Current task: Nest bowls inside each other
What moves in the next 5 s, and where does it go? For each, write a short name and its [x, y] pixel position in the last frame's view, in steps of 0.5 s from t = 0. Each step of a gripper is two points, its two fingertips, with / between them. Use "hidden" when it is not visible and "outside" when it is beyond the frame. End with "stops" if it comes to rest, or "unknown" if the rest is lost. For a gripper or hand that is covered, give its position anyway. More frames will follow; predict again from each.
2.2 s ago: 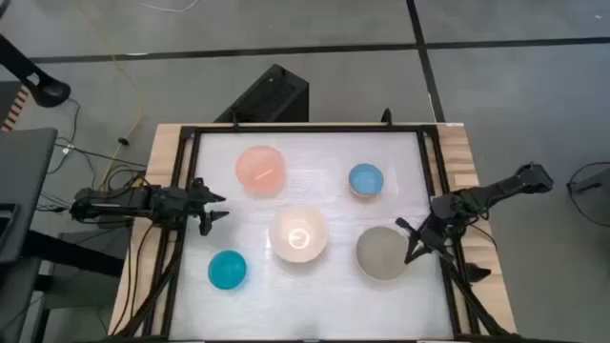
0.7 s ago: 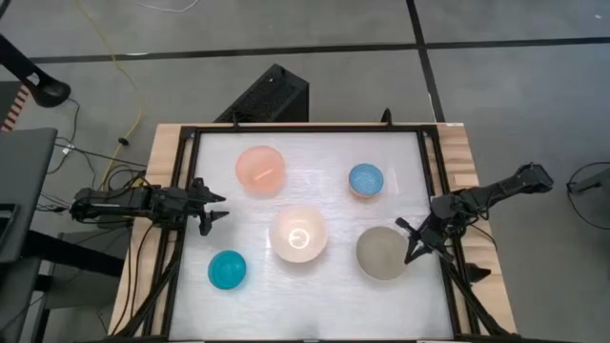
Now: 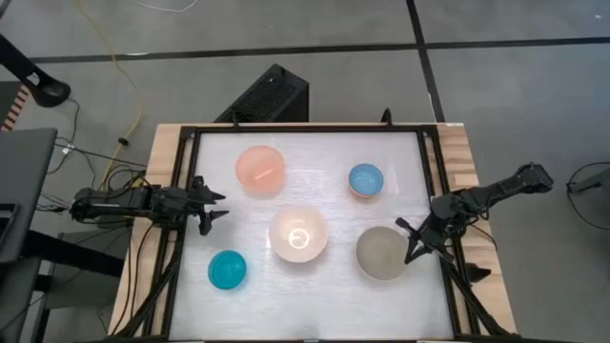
robot's left gripper: [226, 199]/[229, 211] [227, 185]/[232, 188] [222, 177]/[226, 174] [223, 162]/[227, 169] [218, 150]/[223, 156] [217, 143]/[217, 143] [217, 145]/[217, 145] [217, 147]/[217, 147] stops
robot's right gripper: [403, 264]/[401, 262] [399, 260]/[397, 258] [376, 214]/[376, 212] [390, 163]/[390, 161] [391, 142]/[391, 142] [346, 125]/[346, 125] [292, 130]/[293, 129] [272, 137]/[280, 131] [277, 155]/[288, 145] [276, 162]/[286, 153] [282, 162]/[284, 161]

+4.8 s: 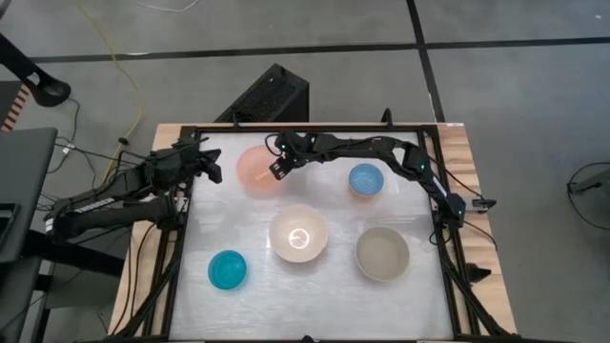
pink bowl: [261, 169] [266, 171] [269, 132] [286, 139] [288, 175] [289, 211] [293, 227] [297, 230] stops
robot's left gripper: [221, 150]/[221, 150] [222, 152]/[222, 152] [224, 155]/[224, 155] [227, 159]/[227, 159] [232, 169]/[232, 169] stops
robot's right gripper: [280, 164]/[286, 159] [283, 154]/[284, 154] [287, 118]/[288, 117] [300, 123]/[300, 123] [305, 188]/[306, 187] [309, 208]/[310, 207] [307, 213]/[307, 212] [313, 211]/[314, 210] [313, 212]/[317, 209] [301, 210]/[310, 201] [309, 214]/[309, 214]

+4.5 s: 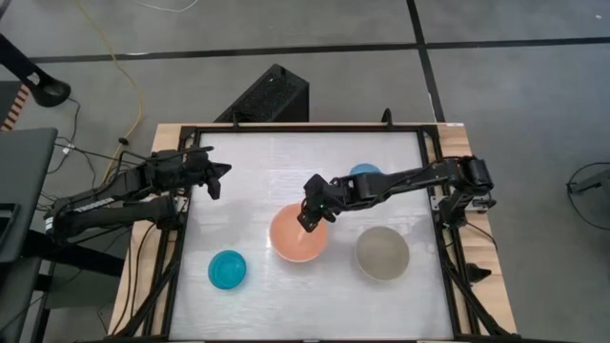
gray bowl: [382, 253] [382, 253] [382, 253] [382, 253] [382, 253] [382, 253] [382, 252] [373, 249] [340, 240] [307, 231] [295, 229]
robot's left gripper: [231, 166]/[231, 166] [231, 166]/[231, 166] [231, 166]/[231, 166] [231, 167]/[231, 167] [233, 170]/[233, 170] [231, 166]/[231, 166] [230, 165]/[230, 165] [231, 171]/[231, 171] [232, 179]/[232, 179] [236, 186]/[236, 186] [236, 192]/[236, 192]
robot's right gripper: [301, 210]/[310, 201] [309, 214]/[309, 214] [314, 218]/[314, 217] [322, 222]/[322, 221] [392, 230]/[397, 227] [402, 237]/[411, 226] [391, 240]/[400, 231] [389, 235]/[390, 235] [364, 217]/[365, 217] [310, 207]/[311, 206] [307, 209]/[308, 208]

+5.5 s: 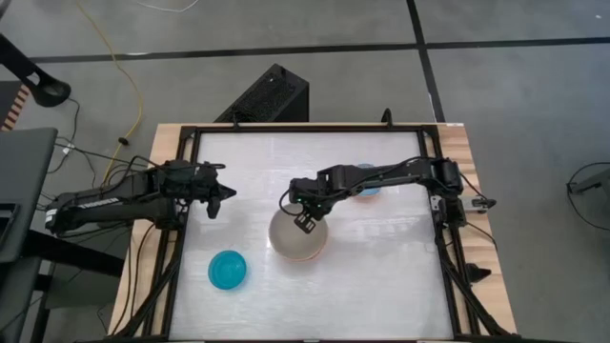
robot's left gripper: [236, 192]/[236, 192] [236, 192]/[236, 192] [236, 192]/[236, 192] [236, 192]/[236, 192] [236, 192]/[236, 192] [236, 192]/[236, 192] [236, 192]/[236, 192] [235, 196]/[235, 196] [234, 229]/[234, 229] [229, 246]/[229, 246] [237, 230]/[237, 235]
robot's right gripper: [311, 213]/[312, 213] [310, 214]/[312, 212] [306, 215]/[313, 208] [301, 222]/[306, 213] [307, 219]/[307, 219] [308, 209]/[308, 209] [318, 219]/[318, 219] [318, 230]/[319, 230] [271, 243]/[271, 242] [268, 237]/[269, 236] [325, 182]/[326, 181]

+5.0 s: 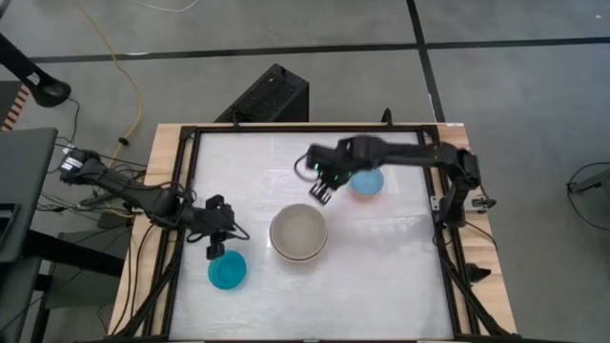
small light blue bowl: [366, 180] [366, 180] [366, 180] [366, 180] [364, 178] [348, 162] [312, 196] [296, 219] [295, 227] [295, 233] [296, 233]
robot's left gripper: [237, 230]/[237, 235] [240, 212]/[243, 220] [241, 209]/[243, 217] [241, 209]/[244, 216] [241, 208]/[244, 215] [241, 207]/[243, 215] [242, 202]/[244, 211] [233, 179]/[236, 185] stops
robot's right gripper: [325, 182]/[326, 181] [364, 168]/[366, 166] [370, 170]/[378, 165] [372, 179]/[380, 174] [374, 176]/[375, 176] [357, 156]/[358, 156] [322, 189]/[323, 188] [306, 213]/[307, 213] [305, 215]/[306, 214] [306, 224]/[307, 223] [309, 224]/[311, 224]

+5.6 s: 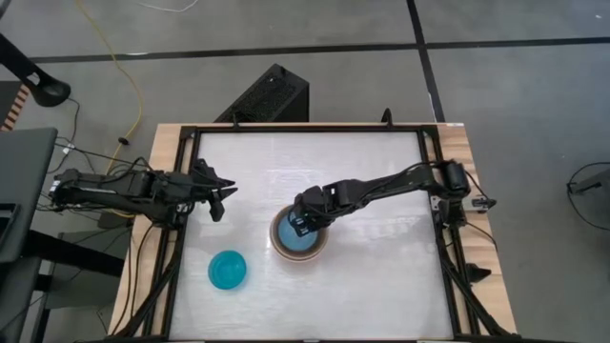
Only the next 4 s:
small teal bowl: [227, 270] [227, 270] [227, 270] [227, 270] [227, 270] [226, 270] [216, 277] [197, 294] [193, 293]
robot's left gripper: [235, 183]/[237, 187] [236, 184]/[238, 189] [234, 183]/[236, 188] [219, 167]/[221, 172] [216, 170]/[218, 173] stops
robot's right gripper: [307, 224]/[314, 221] [295, 212]/[303, 208] [250, 227]/[255, 222] [231, 233]/[234, 226] [228, 248]/[229, 240] [233, 256]/[233, 247] [243, 263]/[243, 254] [243, 258]/[243, 252] [237, 239]/[237, 234]

